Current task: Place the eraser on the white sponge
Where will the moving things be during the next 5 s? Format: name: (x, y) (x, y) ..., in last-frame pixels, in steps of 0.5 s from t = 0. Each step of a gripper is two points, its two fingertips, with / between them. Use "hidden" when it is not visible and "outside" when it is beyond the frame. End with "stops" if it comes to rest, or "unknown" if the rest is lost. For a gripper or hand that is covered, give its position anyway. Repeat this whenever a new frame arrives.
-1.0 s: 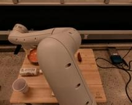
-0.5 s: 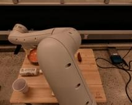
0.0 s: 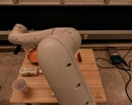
black eraser: hidden hidden hidden hidden (56, 67) (56, 67) (56, 67) (56, 67) (56, 67) (55, 68) (53, 70)
robot's right gripper: (28, 54)/(38, 44) (28, 54)/(38, 44) (28, 54)/(38, 44) (35, 58)/(42, 47) (47, 64)/(47, 53) (54, 66)/(53, 55) (56, 70)/(56, 59) (55, 72)/(55, 61) (55, 71)/(55, 63) (55, 69)/(55, 66) (53, 70)/(53, 69)

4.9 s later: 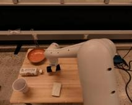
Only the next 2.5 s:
black eraser: (54, 68) (52, 77) (55, 84) (56, 86) (57, 87) (58, 87)
robot's right gripper: (53, 69)/(53, 68) (52, 77)/(52, 76) (55, 86)/(55, 84) (56, 91)/(57, 81) (56, 94)/(57, 79) (55, 94)/(57, 78)

